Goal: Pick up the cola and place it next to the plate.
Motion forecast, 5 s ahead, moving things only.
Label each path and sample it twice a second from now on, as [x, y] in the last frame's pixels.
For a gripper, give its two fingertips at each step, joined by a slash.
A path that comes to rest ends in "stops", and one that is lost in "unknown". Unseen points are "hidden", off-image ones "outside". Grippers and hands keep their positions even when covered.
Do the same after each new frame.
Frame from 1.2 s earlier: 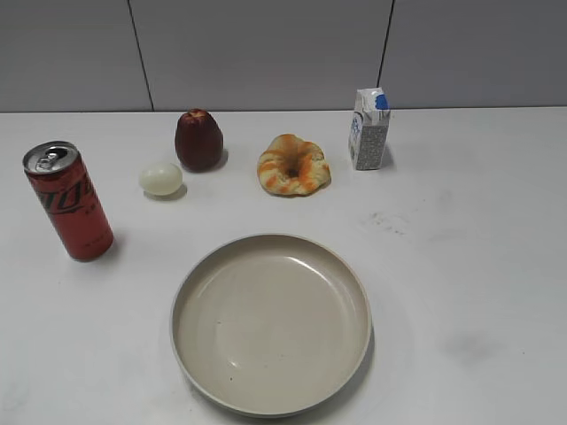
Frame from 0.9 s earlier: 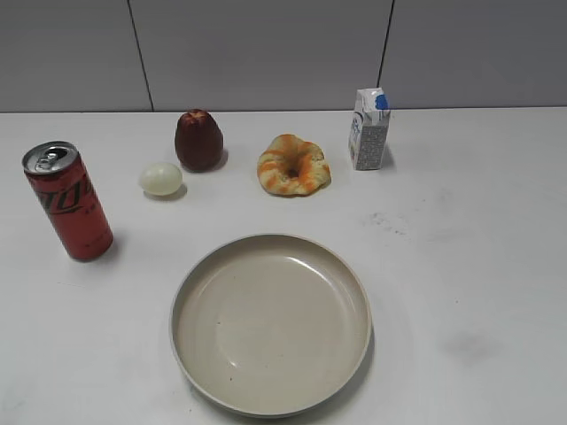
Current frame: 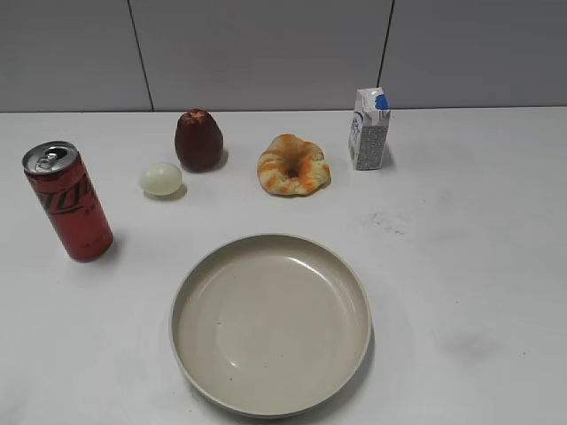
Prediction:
red cola can: [69, 201] [69, 201] [69, 201] [115, 177] [162, 153] [208, 128] [232, 152] [256, 178] stops
robot's left gripper: outside outside [13, 122]/[70, 135] [37, 165]/[87, 178] [48, 172]/[89, 182] [179, 91]/[218, 102] [235, 152]/[270, 165] [236, 153]/[279, 168] [231, 73]/[281, 86] outside outside

